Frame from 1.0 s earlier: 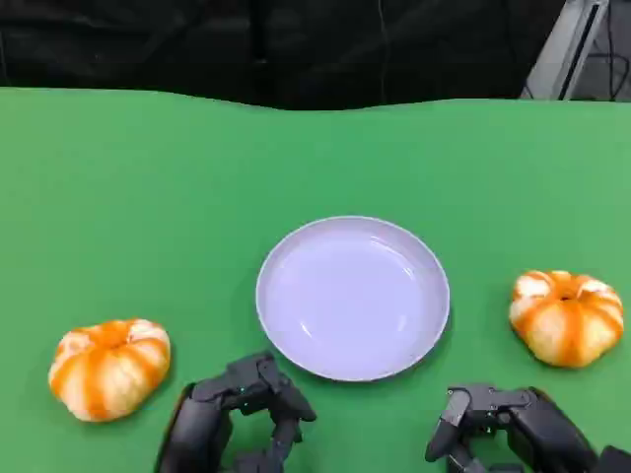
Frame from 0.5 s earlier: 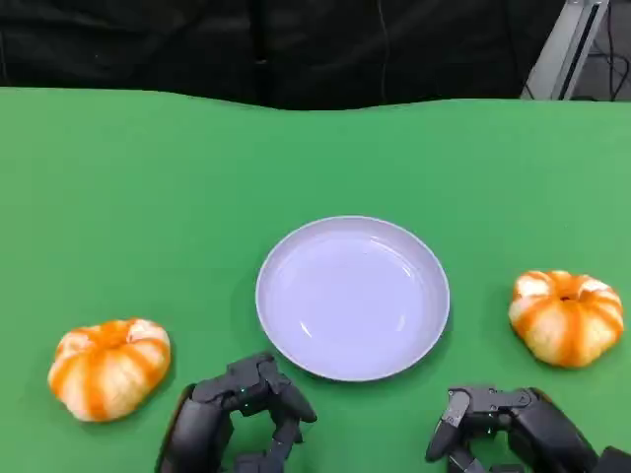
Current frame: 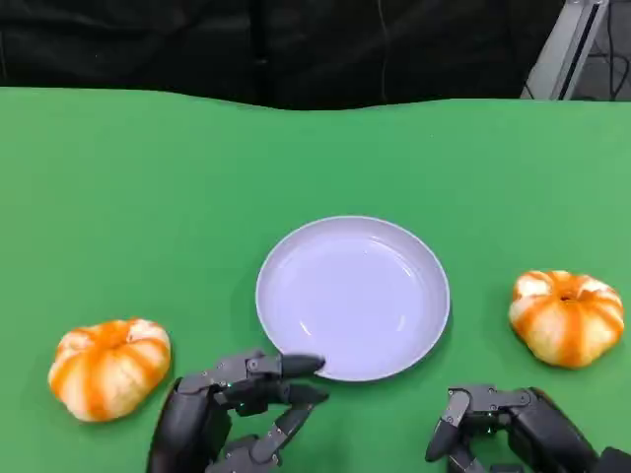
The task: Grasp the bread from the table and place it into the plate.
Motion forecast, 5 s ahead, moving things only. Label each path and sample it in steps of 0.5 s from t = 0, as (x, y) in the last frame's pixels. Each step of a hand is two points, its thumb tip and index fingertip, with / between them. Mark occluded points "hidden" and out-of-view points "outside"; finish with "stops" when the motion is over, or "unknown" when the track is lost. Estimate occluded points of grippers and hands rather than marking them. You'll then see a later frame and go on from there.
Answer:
orange-striped round bread: (109, 369) (109, 369) (109, 369) (109, 369) (107, 364) (105, 357) (107, 356) (107, 355) (112, 347) (141, 331) (195, 314)
left robot hand: (313, 400)/(323, 363) (305, 397)/(284, 272) (234, 375)/(210, 235) (186, 391)/(164, 278) (154, 396)/(133, 305) (145, 386)/(129, 306) (139, 382)/(133, 307) (140, 381)/(133, 316) (149, 376)/(136, 317) (177, 362)/(163, 301) (229, 348)/(217, 285)

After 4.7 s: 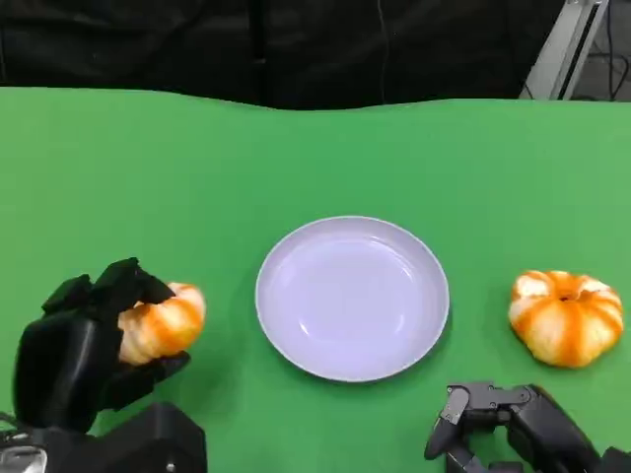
orange-striped round bread: (153, 324) (224, 306) (295, 289) (343, 285) (349, 279) (350, 294) (356, 325) (357, 332) stops
left robot hand: (188, 357)/(174, 295) (255, 342)/(246, 278) (322, 328)/(319, 262) (363, 323)/(366, 261) (365, 317)/(375, 255) (370, 321)/(386, 250) (371, 298)/(388, 222) (338, 270)/(352, 194) (306, 255)/(292, 202) (289, 325)/(255, 279) (277, 368)/(264, 335)
right robot hand: (450, 441)/(427, 456) (448, 441)/(425, 457) (447, 441)/(424, 457) (442, 444)/(418, 459) stops

